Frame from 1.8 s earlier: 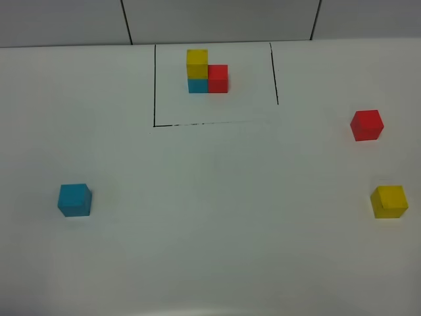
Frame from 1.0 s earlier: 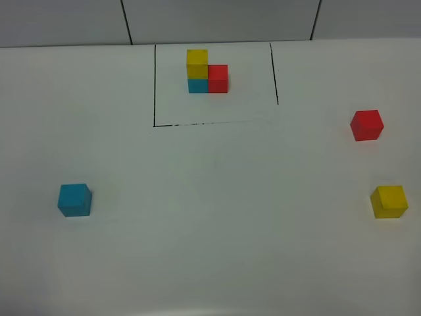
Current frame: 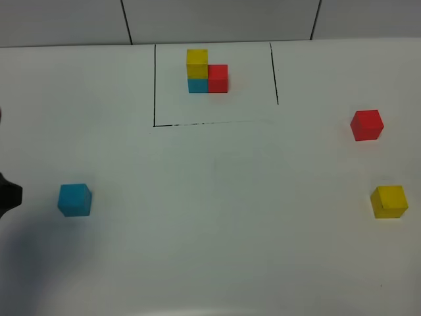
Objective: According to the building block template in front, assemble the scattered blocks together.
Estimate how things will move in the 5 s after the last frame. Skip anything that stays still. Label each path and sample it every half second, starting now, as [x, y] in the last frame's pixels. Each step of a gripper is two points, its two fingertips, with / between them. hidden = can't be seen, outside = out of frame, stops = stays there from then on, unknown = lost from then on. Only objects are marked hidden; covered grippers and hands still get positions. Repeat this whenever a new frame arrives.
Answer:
blue cube: [75, 200] [75, 200] [75, 200] [74, 200] [76, 195] [104, 176] [158, 160] [211, 144] [218, 151] [219, 162] [219, 165]
left gripper: [18, 204]/[0, 214] [66, 199]/[7, 200] [82, 199]/[27, 201] [92, 202]/[46, 204] [90, 206]/[62, 202] [112, 189]/[93, 173] [160, 176]/[151, 156] [209, 163]/[209, 139] [216, 171]/[217, 146] [217, 180]/[218, 155] [218, 183]/[219, 156]

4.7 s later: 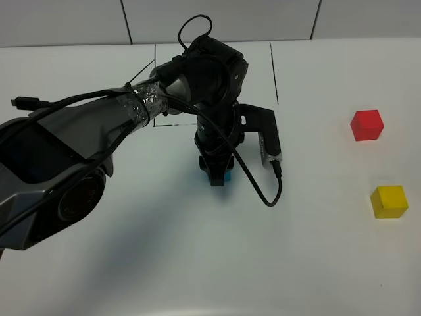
left gripper: [218, 183]/[218, 158] [217, 183]/[219, 155] [217, 184]/[220, 152] [206, 152]/[201, 124] [192, 111]/[176, 89] [99, 78]/[77, 65] outside outside outside outside outside

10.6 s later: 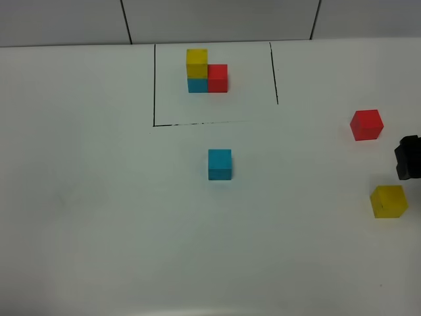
red cube: [367, 125] [367, 125] [367, 125] [367, 125] [367, 125] [368, 125] [357, 131] [329, 145] [298, 154] [267, 163] [257, 164]
right gripper: [401, 179]/[420, 175] [410, 175]/[420, 171] [403, 162]/[420, 157] [375, 127]/[420, 121] [354, 127]/[402, 119] [351, 135]/[390, 128] [350, 142]/[371, 131] [331, 157]/[337, 137] [301, 168]/[304, 146] [270, 178]/[271, 154] [260, 180]/[261, 156]

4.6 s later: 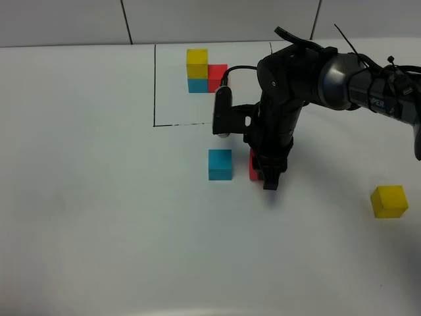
red cube: [261, 165] [256, 164] [251, 164] [249, 165] [247, 165] [243, 165] stops
right gripper: [264, 180]/[264, 156] [260, 180]/[260, 156] [255, 180]/[255, 155] [253, 181]/[253, 156] [251, 182]/[251, 157] [248, 181]/[248, 157] [247, 181]/[247, 157] [248, 186]/[247, 154] [264, 186]/[269, 146] [317, 182]/[345, 153] [367, 196]/[412, 181]

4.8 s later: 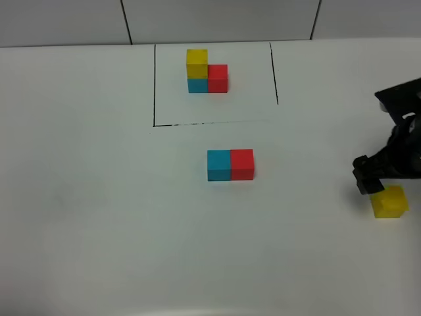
yellow cube: [389, 201] [387, 200] [386, 199] [349, 183] [266, 153] [225, 155] [222, 152] [220, 151] [219, 152] stops
right gripper: [366, 194]/[414, 176] [369, 200]/[409, 187] [372, 207]/[403, 199] [346, 200]/[360, 180] [272, 173]/[271, 147] [233, 172]/[231, 147] [230, 169]/[228, 145] [228, 168]/[226, 143] [226, 169]/[224, 144] stops

